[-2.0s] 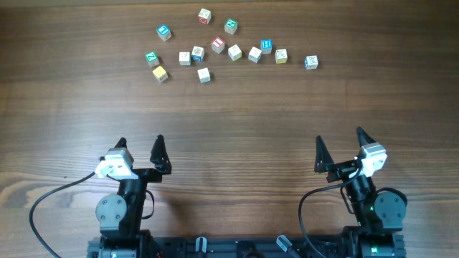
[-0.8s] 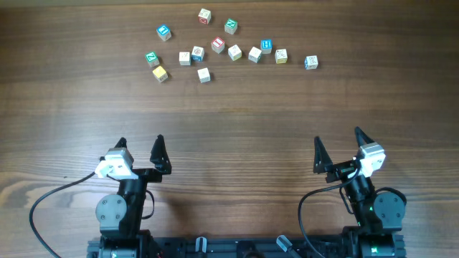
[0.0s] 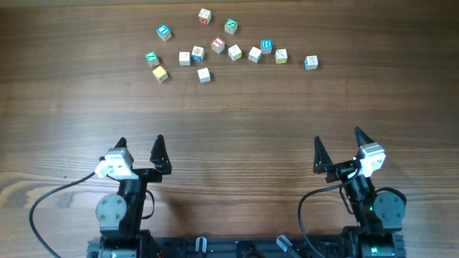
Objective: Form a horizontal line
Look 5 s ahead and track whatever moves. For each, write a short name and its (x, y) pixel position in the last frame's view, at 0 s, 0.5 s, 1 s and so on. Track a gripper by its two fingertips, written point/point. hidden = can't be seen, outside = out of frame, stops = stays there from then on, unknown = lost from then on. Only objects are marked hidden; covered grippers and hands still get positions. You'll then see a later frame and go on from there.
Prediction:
white wooden block: (185, 58) (185, 58) (185, 58) (185, 58) (185, 58) (185, 58) (185, 58) hidden hidden hidden (171, 58)
robot's left gripper: (125, 138)/(159, 136) (126, 140)/(161, 139) (111, 88)/(151, 75) (137, 52)/(137, 52) (130, 20)/(130, 20) (156, 37)/(156, 37) (192, 49)/(195, 48) (192, 54)/(198, 53) (182, 55)/(189, 54) (182, 49)/(189, 47) (151, 49)/(171, 44)

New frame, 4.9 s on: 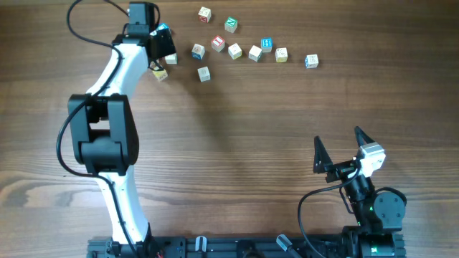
robot's left gripper: (149, 50)/(169, 44) (156, 50)/(173, 47) (158, 53)/(175, 50) (164, 56)/(182, 53) (165, 55)/(181, 52) (166, 57)/(181, 55) (166, 57)/(180, 55) (169, 53)/(177, 52) (150, 21)/(158, 20) (151, 103)/(158, 101) (184, 128)/(191, 127)

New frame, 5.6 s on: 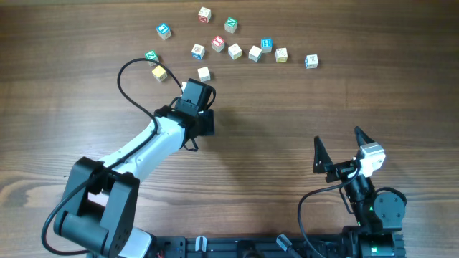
robot's left gripper: (197, 122)/(203, 122) (194, 126)/(206, 126) (189, 129)/(209, 129) (188, 128)/(211, 127) (188, 128)/(211, 127) (193, 128)/(206, 127) (193, 125)/(204, 124) (192, 127)/(202, 126) (192, 124)/(205, 124) (191, 124)/(205, 125) (189, 126)/(206, 127)

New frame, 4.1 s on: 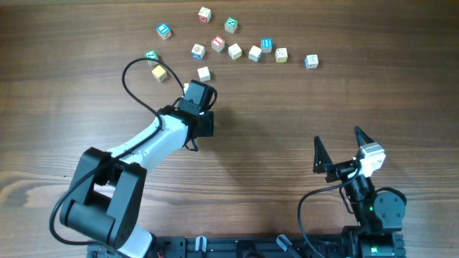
white block with yellow face: (235, 52) (235, 52) (235, 52) (235, 52) (235, 52) hidden hidden hidden hidden (214, 67) (216, 94)
robot's left gripper: (192, 124)/(204, 124) (190, 126)/(204, 127) (187, 126)/(207, 127) (167, 24)/(170, 23) outside (232, 35)/(240, 35) (228, 49)/(243, 49) (230, 48)/(242, 47) (231, 49)/(240, 49) (222, 37)/(232, 37) (201, 83)/(213, 83)

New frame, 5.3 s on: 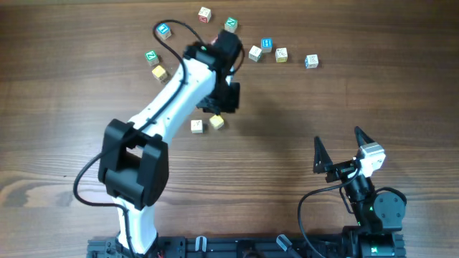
robot's left gripper: (217, 109)/(229, 110) (228, 104)/(235, 104) (234, 107)/(239, 107) (233, 106)/(238, 106) (233, 106)/(238, 106) (235, 102)/(235, 102) (235, 101)/(235, 101) (230, 112)/(230, 112) (229, 113)/(229, 113) (225, 118)/(225, 118) (220, 125)/(220, 125)

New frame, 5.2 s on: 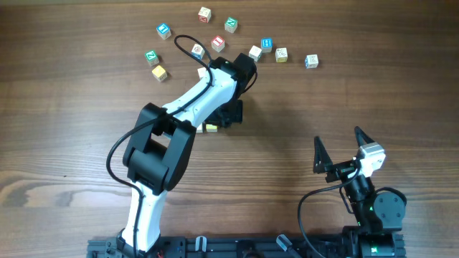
robot's left gripper: (220, 125)/(220, 125) (222, 122)/(222, 122) (218, 127)/(218, 127) (220, 125)/(220, 125) (214, 125)/(215, 125) (209, 101)/(223, 99) (154, 110)/(181, 103) (184, 115)/(192, 113) (175, 123)/(181, 122) (175, 125)/(181, 124) (180, 123)/(185, 122)

